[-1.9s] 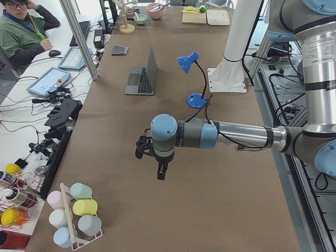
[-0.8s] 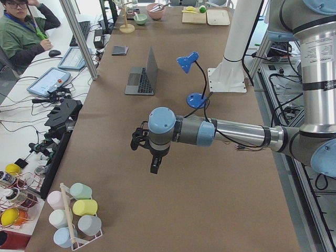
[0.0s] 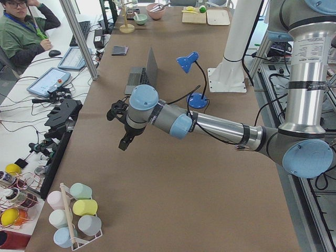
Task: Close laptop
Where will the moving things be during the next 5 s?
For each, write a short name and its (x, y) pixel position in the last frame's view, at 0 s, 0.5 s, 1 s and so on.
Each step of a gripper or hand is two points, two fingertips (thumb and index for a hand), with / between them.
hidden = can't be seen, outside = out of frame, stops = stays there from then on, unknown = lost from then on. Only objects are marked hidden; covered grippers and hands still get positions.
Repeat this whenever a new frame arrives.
robot's left gripper: (123, 145)/(134, 130) (117, 132)/(130, 119) (126, 112)/(135, 98) (139, 90)/(143, 77) (144, 80)/(147, 67) (149, 73)/(151, 62) (155, 73)/(157, 64) (157, 70)/(158, 69) (155, 70)/(155, 70) (152, 72)/(152, 72) (148, 74)/(148, 74)
robot's right gripper: outside outside (166, 4)/(166, 0) (162, 15)/(163, 11) (161, 27)/(163, 23) (164, 35)/(167, 29) (166, 40)/(168, 35) (166, 42)/(166, 41) (163, 44)/(163, 44) (156, 46)/(156, 46) (152, 50)/(152, 50)

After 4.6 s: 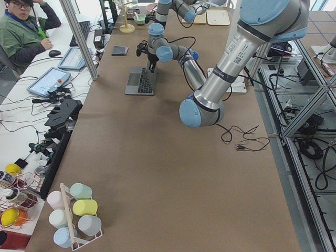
robot's left gripper: (152, 72)/(152, 72) (147, 74)/(147, 74) (143, 73)/(143, 73) (136, 76)/(136, 76) (128, 80)/(128, 80) (125, 84)/(125, 84) (125, 87)/(125, 87) (127, 90)/(127, 90) (128, 91)/(128, 91) (128, 88)/(128, 88) (128, 85)/(129, 85)
robot's right gripper: (156, 46)/(156, 46) (152, 50)/(152, 50) (146, 52)/(146, 52) (140, 55)/(140, 55) (136, 58)/(136, 58) (134, 61)/(134, 61) (133, 64)/(133, 64) (134, 67)/(134, 67) (135, 67)/(135, 67) (134, 66)/(134, 66) (135, 61)/(135, 61)

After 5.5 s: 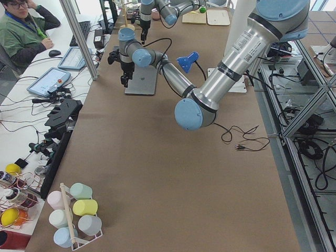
human hand on the left: (28, 5)/(26, 2) (28, 4)/(26, 1) (28, 4)/(26, 1) (29, 3)/(27, 1) (30, 3)/(29, 1) (30, 2)/(29, 0) (29, 2)/(28, 0) (40, 1)/(38, 0) (42, 1)/(40, 0) (42, 1)/(40, 0) (40, 2)/(37, 1)
human hand on the right: (48, 38)/(51, 41) (48, 38)/(51, 41) (48, 37)/(51, 41) (48, 37)/(51, 41) (48, 37)/(51, 41) (47, 37)/(51, 40) (47, 37)/(50, 40) (41, 35)/(51, 36) (40, 37)/(49, 37) (39, 39)/(47, 39) (37, 40)/(46, 41)
robot's left gripper: (125, 89)/(131, 81) (120, 119)/(130, 107) (136, 171)/(146, 154) (145, 184)/(151, 165) stops
robot's right gripper: (147, 37)/(149, 33) (159, 11)/(158, 6) (173, 1)/outside (177, 1)/outside stops

